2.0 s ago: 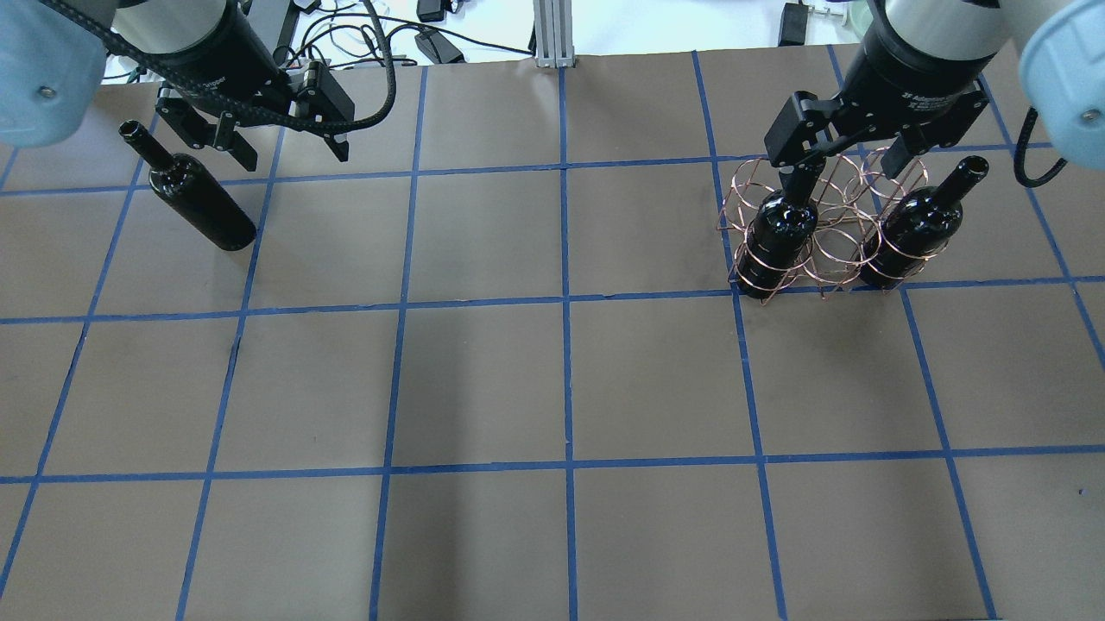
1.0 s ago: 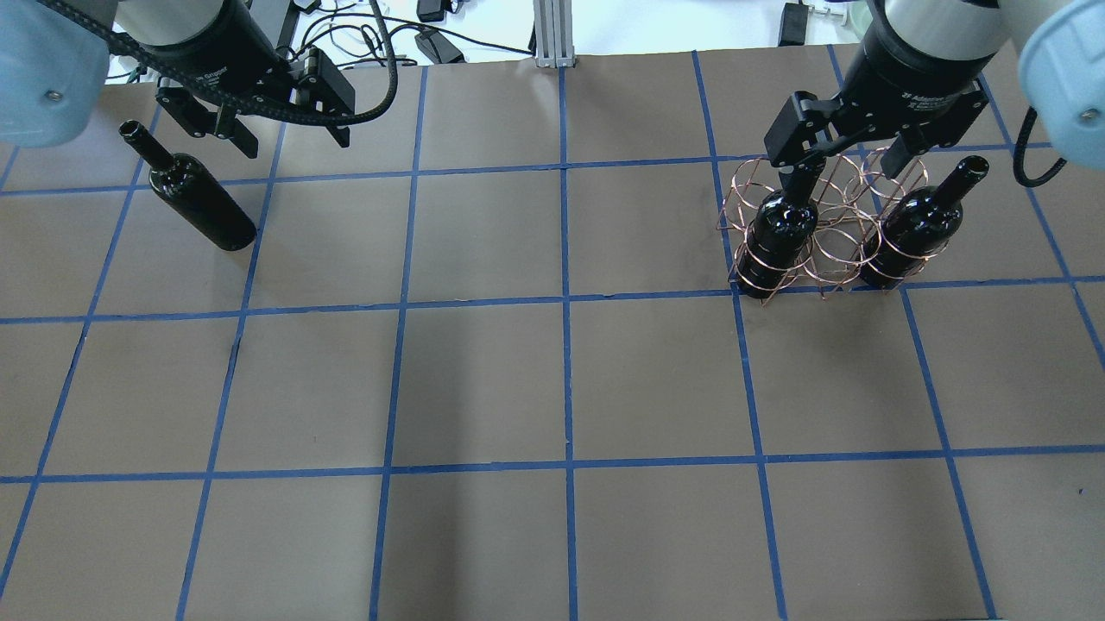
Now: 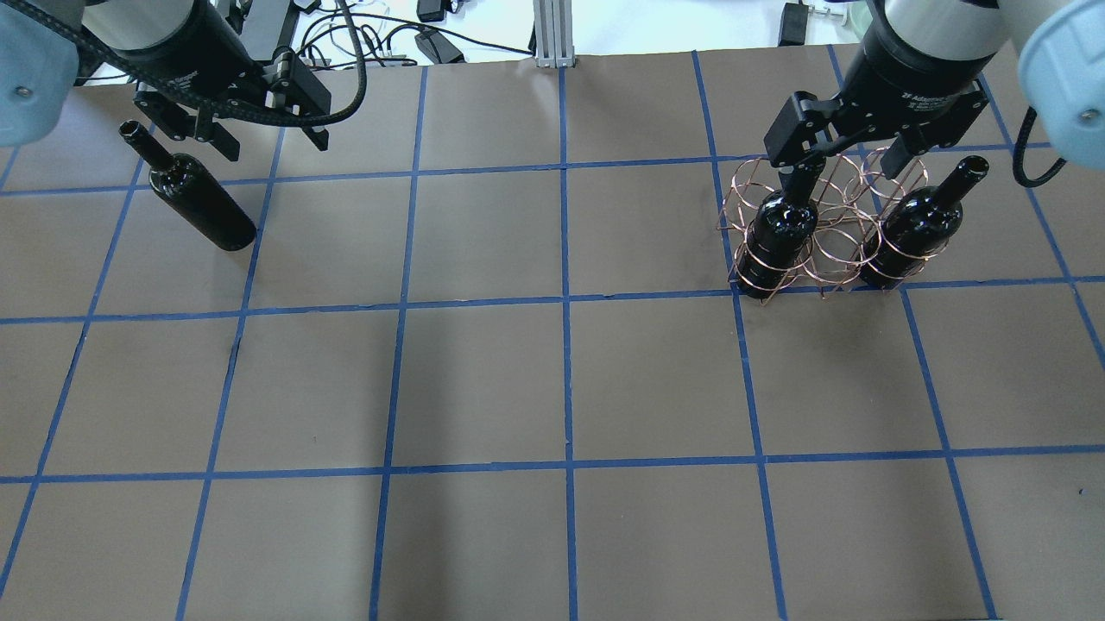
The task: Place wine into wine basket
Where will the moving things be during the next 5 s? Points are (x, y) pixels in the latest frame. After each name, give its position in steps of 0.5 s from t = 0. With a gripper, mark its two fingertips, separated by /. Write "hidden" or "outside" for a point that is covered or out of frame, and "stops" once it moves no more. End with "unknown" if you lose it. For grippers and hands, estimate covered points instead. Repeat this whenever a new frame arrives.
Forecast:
dark wine bottle: (192, 190) (192, 190) (192, 190) (192, 190) (192, 190) (192, 190) (192, 190) (192, 190) (209, 189) (310, 194) (401, 225)
robot's left gripper: (240, 153)/(322, 142) (152, 139)/(227, 136) (99, 119)/(167, 124) (98, 114)/(161, 123) (112, 119)/(170, 127) (120, 134)/(171, 141) (133, 146)/(170, 151) (139, 148)/(165, 152) (146, 140)/(167, 142) (252, 138)/(276, 138) (395, 191)/(421, 192)

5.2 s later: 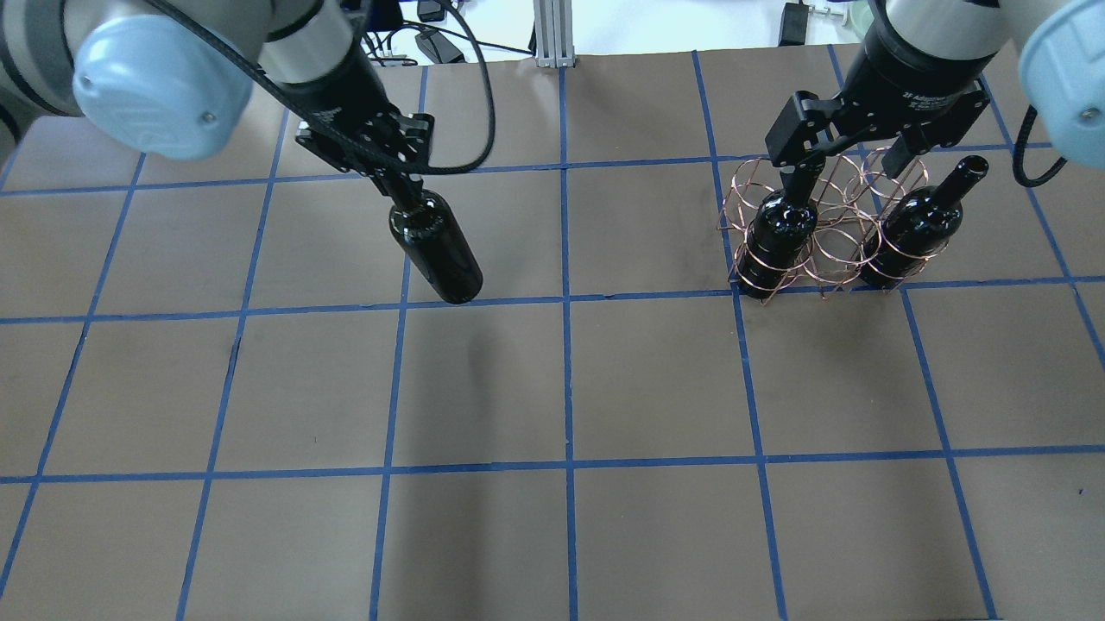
dark wine bottle: (430, 238) (492, 283) (517, 318) (529, 333) (527, 342) stops
robot's left gripper: (430, 213)/(457, 214) (481, 257)/(508, 260) (494, 280)/(520, 283) (509, 292)/(536, 297) (504, 300)/(530, 306) (503, 299)/(534, 304) (468, 249)/(547, 260) (341, 159)/(426, 155) (196, 149)/(279, 136) (145, 166)/(228, 151) (108, 173)/(194, 161)
robot's right gripper: (788, 178)/(884, 168) (788, 178)/(884, 168) (788, 178)/(884, 168) (788, 178)/(884, 168) (788, 178)/(884, 168) (788, 178)/(884, 168) (788, 177)/(884, 167) (787, 162)/(884, 153) (748, 151)/(840, 145) (554, 195)/(638, 197) (476, 256)/(556, 261)

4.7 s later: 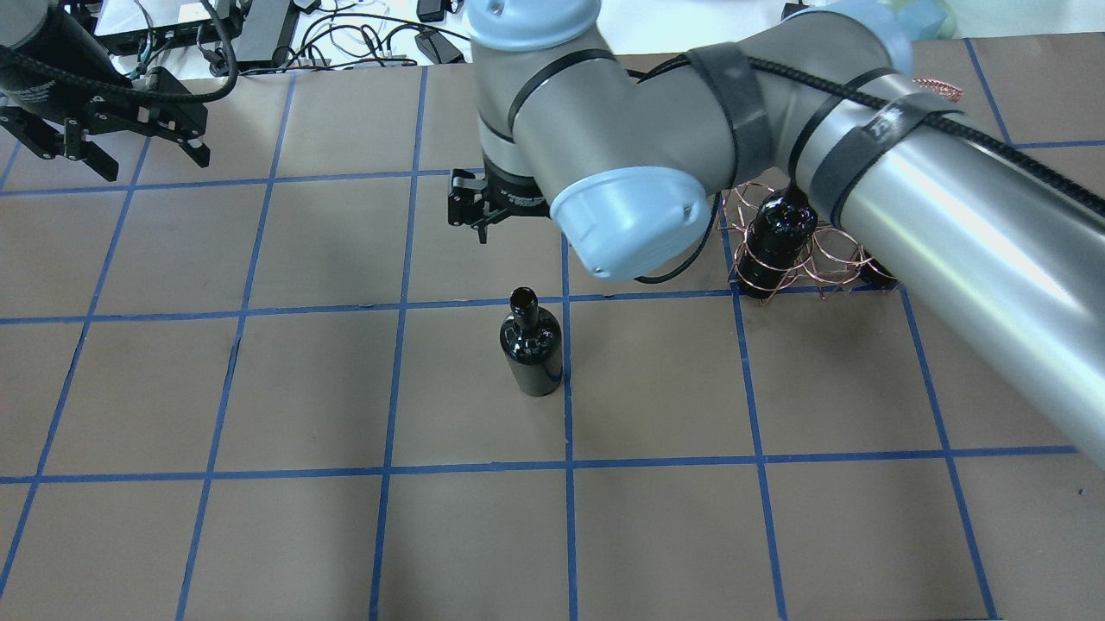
dark wine bottle: (532, 345) (532, 345) (532, 345) (532, 345) (526, 345) (548, 325) (597, 299) (772, 255) (912, 216) (904, 197) (894, 184)
robot's left gripper: (120, 172)/(205, 159) (95, 174)/(181, 162) (91, 179)/(177, 166) (94, 181)/(179, 169) (96, 181)/(181, 169) (101, 182)/(185, 170) (100, 184)/(186, 171) (164, 178)/(253, 168) (196, 177)/(286, 169) stops
robot's right gripper: (494, 229)/(575, 232) (487, 282)/(566, 286) (496, 305)/(571, 308) (503, 313)/(552, 315) (509, 312)/(536, 312) (509, 298)/(536, 299) (629, 235)/(661, 239) (850, 175)/(887, 176) (945, 161)/(982, 160) (930, 134)/(964, 133) (917, 124)/(948, 123)

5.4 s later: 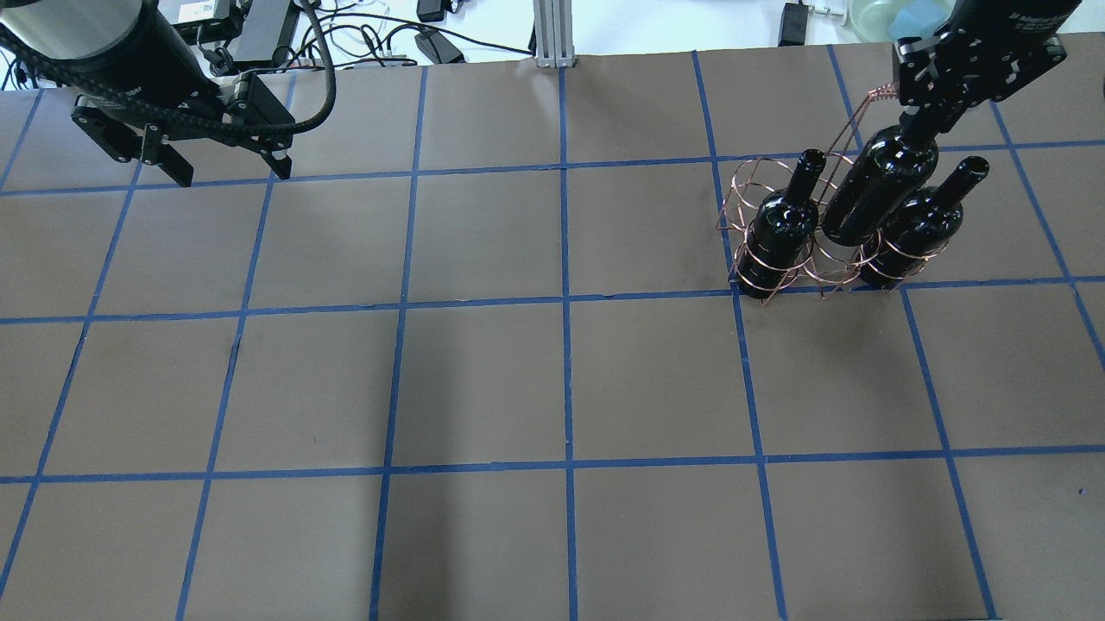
dark wine bottle: (884, 178) (876, 180) (872, 188) (867, 198) (861, 209) (857, 215) (855, 224) stops
robot's right gripper: (906, 122)/(937, 121) (900, 122)/(930, 121) (894, 129)/(924, 128) (887, 141)/(916, 140) (881, 152)/(909, 151) (877, 159)/(905, 158) (870, 163)/(899, 162) (855, 145)/(934, 142) (832, 126)/(931, 122) (722, 172)/(826, 164) (736, 169)/(836, 166)

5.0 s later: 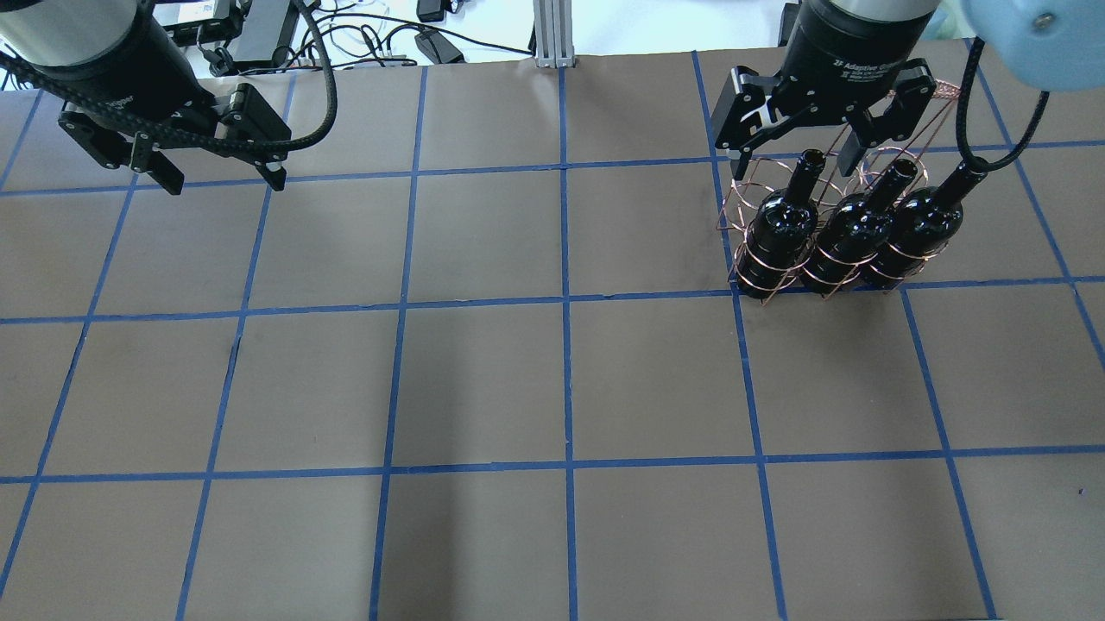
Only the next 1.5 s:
robot's right gripper: (738, 169)/(838, 166) (768, 168)/(867, 170) (771, 175)/(869, 177) (775, 174)/(873, 175)

